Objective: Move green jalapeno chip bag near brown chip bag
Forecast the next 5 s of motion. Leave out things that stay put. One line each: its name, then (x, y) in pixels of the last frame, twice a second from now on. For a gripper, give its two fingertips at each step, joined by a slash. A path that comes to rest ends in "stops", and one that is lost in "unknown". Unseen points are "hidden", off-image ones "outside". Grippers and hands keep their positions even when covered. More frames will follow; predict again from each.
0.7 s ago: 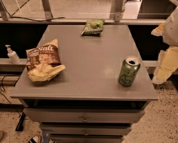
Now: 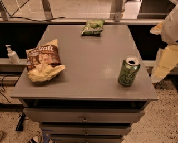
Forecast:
robot gripper: (154, 80)/(151, 32) (137, 72)/(139, 31) (120, 63)/(128, 30) (107, 57)/(120, 29) (106, 57)/(118, 27) (97, 50)/(108, 19) (87, 43)/(97, 11) (82, 39)/(91, 8) (86, 39)/(93, 14) (89, 40)/(96, 18) (93, 37)/(97, 24)

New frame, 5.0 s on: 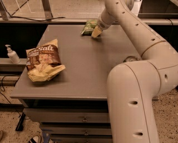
green jalapeno chip bag: (93, 27) (94, 27) (95, 29) (93, 35) (83, 43) (73, 50) (66, 54) (66, 55) (67, 57) (68, 58) (68, 58)
robot gripper: (93, 37)/(97, 24) (96, 31)/(98, 25) (97, 31)/(98, 28) (94, 36)/(95, 32) (85, 45)/(86, 40) (76, 53)/(77, 46) (69, 56)/(70, 49) (66, 58)/(67, 50) (70, 63)/(66, 46) (78, 64)/(73, 33) (89, 49)/(92, 11)

